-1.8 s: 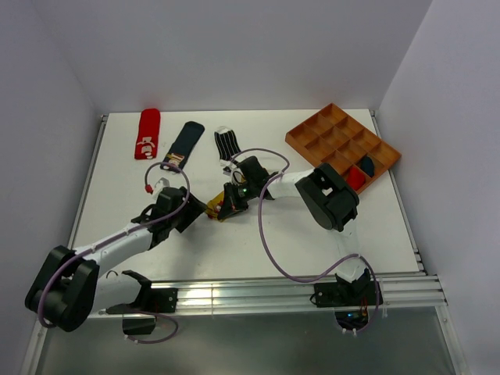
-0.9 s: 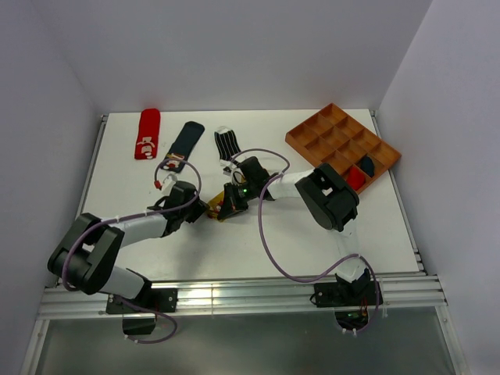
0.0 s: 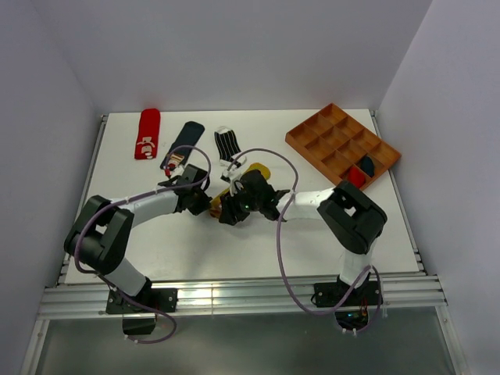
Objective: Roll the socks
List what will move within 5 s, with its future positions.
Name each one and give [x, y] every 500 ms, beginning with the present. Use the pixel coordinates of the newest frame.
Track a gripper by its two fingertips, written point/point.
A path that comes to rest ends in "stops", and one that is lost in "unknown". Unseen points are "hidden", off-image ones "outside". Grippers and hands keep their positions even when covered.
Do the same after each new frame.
robot's left gripper: [208, 207]/[208, 207] [209, 207]/[209, 207] [210, 205]/[210, 205] [209, 206]/[209, 206] [201, 202]/[206, 196] [200, 215]/[206, 210] [212, 212]/[217, 207] [216, 207]/[221, 203] [219, 204]/[222, 201] stops
robot's right gripper: [219, 220]/[225, 214] [215, 223]/[222, 214] [216, 222]/[222, 214] [219, 215]/[219, 215] [228, 209]/[228, 209] [230, 210]/[230, 210] [231, 211]/[231, 211] [230, 211]/[230, 211] [230, 211]/[230, 211] [232, 206]/[238, 207] [234, 203]/[235, 203]

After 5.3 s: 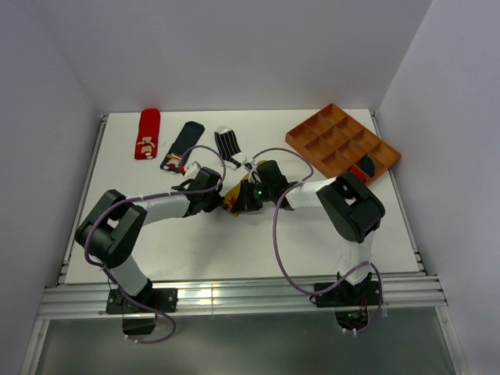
robot's left gripper: [220, 203]/[221, 202] [220, 203]/[221, 202] [220, 202]/[221, 202] [220, 202]/[221, 202] [220, 202]/[221, 201] [220, 202]/[221, 201] [212, 206]/[218, 202] [206, 213]/[218, 202] [215, 209]/[223, 201] [222, 205]/[224, 202] [223, 202]/[223, 202]
robot's right gripper: [232, 210]/[232, 210] [234, 210]/[236, 210] [228, 212]/[232, 208] [230, 211]/[234, 208] [231, 210]/[237, 205] [233, 209]/[236, 207] [235, 207]/[235, 207] [234, 211]/[234, 211] [234, 212]/[234, 212] [234, 212]/[234, 212] [241, 206]/[245, 206]

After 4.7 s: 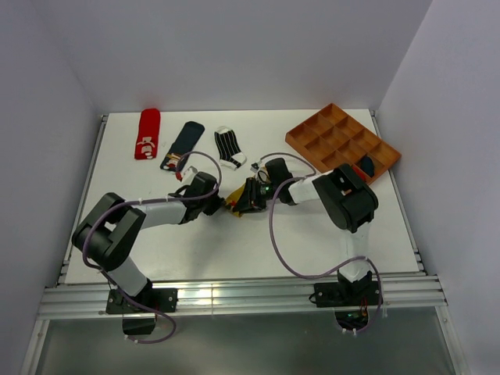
robot's left gripper: [223, 202]/[223, 202] [223, 202]/[223, 202] [223, 202]/[223, 202] [223, 202]/[223, 202] [223, 201]/[223, 201] [223, 201]/[223, 201] [218, 203]/[223, 200] [214, 207]/[223, 200] [225, 186]/[234, 181] [236, 189]/[245, 187] [243, 189]/[243, 189]

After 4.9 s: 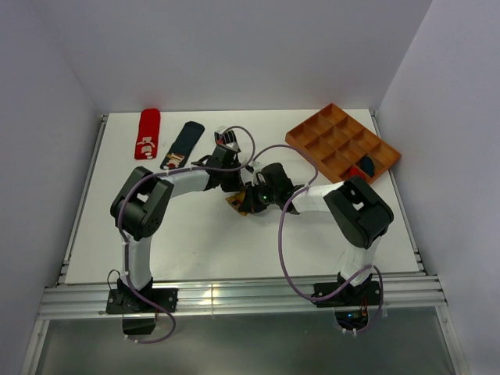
robot's left gripper: [244, 190]/[244, 190] [237, 187]/[237, 187] [236, 187]/[236, 187] [218, 200]/[233, 192] [225, 212]/[236, 203] [231, 206]/[235, 202] [235, 202]/[235, 202] [238, 201]/[238, 201] [239, 202]/[239, 202] [237, 200]/[237, 200] [228, 198]/[234, 195]
robot's right gripper: [241, 209]/[241, 209] [243, 211]/[243, 211] [245, 211]/[245, 211] [246, 211]/[246, 211] [244, 212]/[244, 212] [243, 212]/[243, 212] [249, 211]/[253, 212] [243, 209]/[248, 207] [241, 212]/[247, 209] [240, 211]/[246, 208] [240, 207]/[240, 207]

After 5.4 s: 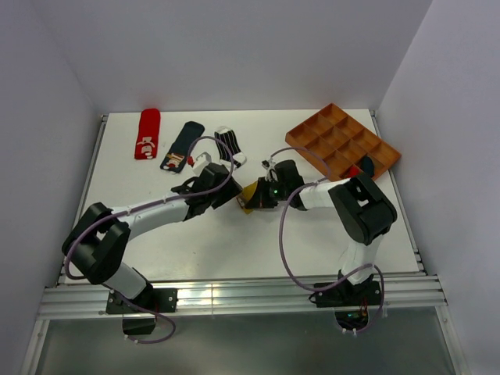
robot's left gripper: [227, 197]/[241, 188] [231, 203]/[243, 195] [232, 206]/[241, 199] [238, 202]/[241, 200] [238, 201]/[240, 199] [237, 201]/[240, 200] [237, 201]/[239, 200] [227, 207]/[240, 199] [225, 209]/[237, 201] [231, 199]/[241, 191] [237, 194]/[237, 194]

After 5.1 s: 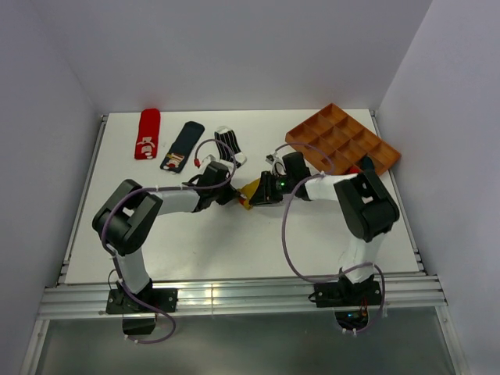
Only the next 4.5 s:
yellow sock: [259, 191] [258, 196] [257, 197] [256, 197] [255, 195] [258, 198] [259, 198] [258, 198] [258, 198] [249, 195]
robot's left gripper: [237, 194]/[237, 194] [234, 199]/[234, 199] [233, 202]/[233, 201] [232, 201]/[232, 201] [231, 201]/[231, 201] [234, 203]/[234, 202] [234, 203]/[234, 203] [233, 203]/[233, 203] [233, 203]/[233, 203] [227, 206]/[234, 203]
robot's right gripper: [249, 202]/[252, 202] [239, 206]/[245, 202] [237, 213]/[242, 209] [235, 210]/[240, 206] [237, 210]/[243, 206] [246, 210]/[252, 207] [243, 212]/[251, 207] [239, 217]/[246, 212] [236, 215]/[243, 210] [242, 212]/[242, 212]

